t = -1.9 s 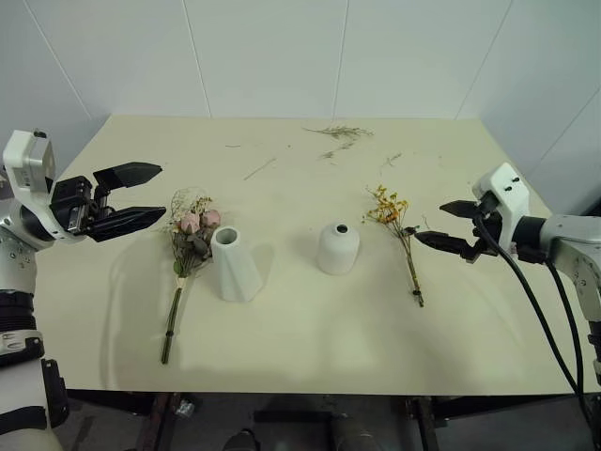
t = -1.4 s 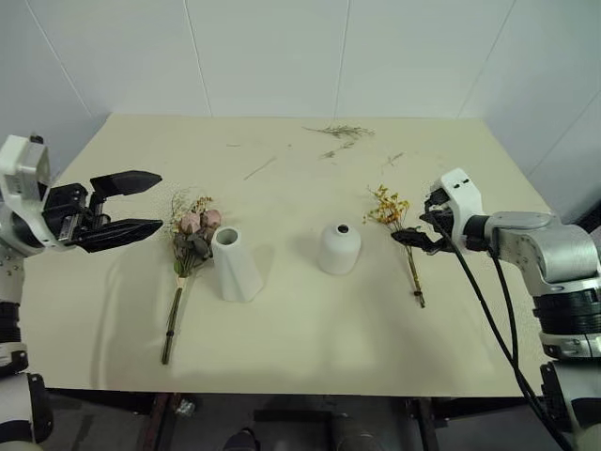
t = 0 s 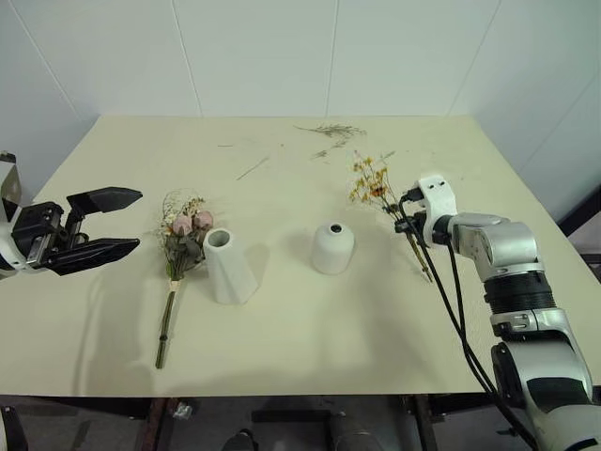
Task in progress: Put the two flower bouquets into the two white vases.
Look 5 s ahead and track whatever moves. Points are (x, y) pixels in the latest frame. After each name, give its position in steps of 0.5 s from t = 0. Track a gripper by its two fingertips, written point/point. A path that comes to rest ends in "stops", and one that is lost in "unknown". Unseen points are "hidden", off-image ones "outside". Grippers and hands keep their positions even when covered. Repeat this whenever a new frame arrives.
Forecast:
yellow flower bouquet: (387, 201) (365, 149) (340, 108) (327, 89) (327, 105) (324, 119) (322, 147) (310, 170) (306, 176) (309, 176) (312, 176)
left gripper: (143, 195)/(141, 241) (148, 194)/(144, 240) (153, 195)/(147, 240) (156, 196)/(149, 241) (156, 194)/(149, 238) (156, 192)/(149, 237) (156, 192)/(149, 237) (156, 192)/(149, 237) (157, 192)/(151, 237) (155, 195)/(150, 241) (151, 211)/(157, 247)
right gripper: (398, 221)/(394, 227) (373, 179)/(370, 184) (346, 146)/(342, 151) (330, 132)/(326, 136) (331, 150)/(325, 153) (328, 159)/(322, 163) (327, 181)/(321, 185) (328, 194)/(316, 202) (338, 192)/(309, 214) (348, 211)/(325, 245) (362, 210)/(346, 249)

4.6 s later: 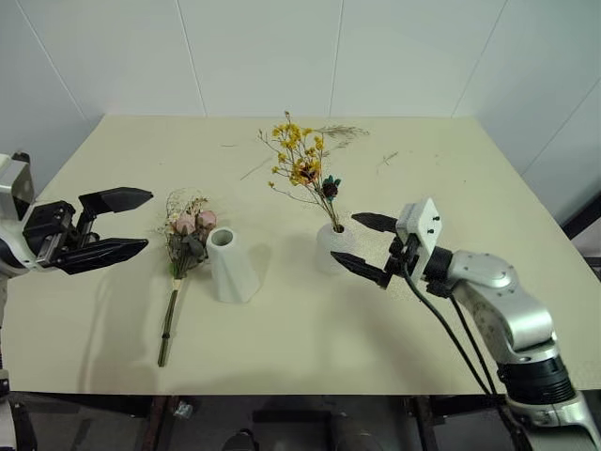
pink rose bouquet: (182, 257) (184, 256) (186, 256) (187, 256) (187, 256) (189, 253) (182, 228) (163, 150) (121, 93) (79, 35) (108, 39)
left gripper: (154, 195)/(149, 241) (151, 215)/(160, 248) (148, 235)/(174, 252) (157, 256)/(185, 263) (175, 279)/(192, 283) (186, 285)/(194, 286) (173, 257)/(180, 259) (158, 189)/(165, 192) (139, 130)/(146, 133) (119, 71)/(126, 74) (151, 81)/(158, 84)
right gripper: (350, 216)/(330, 252) (365, 208)/(351, 248) (381, 199)/(373, 242) (394, 199)/(390, 243) (408, 209)/(407, 251) (420, 213)/(420, 255) (431, 210)/(430, 255) (421, 216)/(425, 269) (419, 218)/(425, 273) stops

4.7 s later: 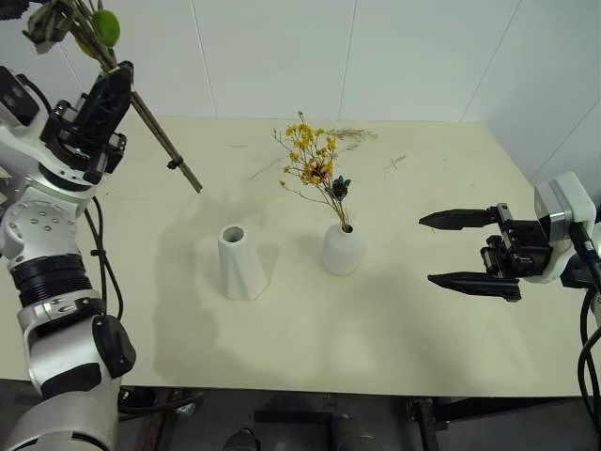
pink rose bouquet: (80, 26) (127, 48) (159, 64) (168, 71) (173, 75) (168, 74) (167, 72) (196, 90) (215, 103) (234, 129) (248, 149)
left gripper: (125, 63)/(132, 66) (168, 93)/(175, 96) (196, 115)/(204, 118) (203, 122)/(210, 125) (204, 126)/(211, 129) (200, 125)/(207, 128) (199, 124)/(205, 128) (221, 150)/(226, 154) (232, 163)/(236, 168) (233, 182)/(242, 194) (238, 184)/(236, 209)
right gripper: (418, 222)/(427, 277) (417, 218)/(427, 271) (424, 216)/(433, 269) (434, 219)/(443, 272) (433, 220)/(440, 273) (431, 220)/(438, 272) (429, 221)/(435, 272) (428, 219)/(433, 270) stops

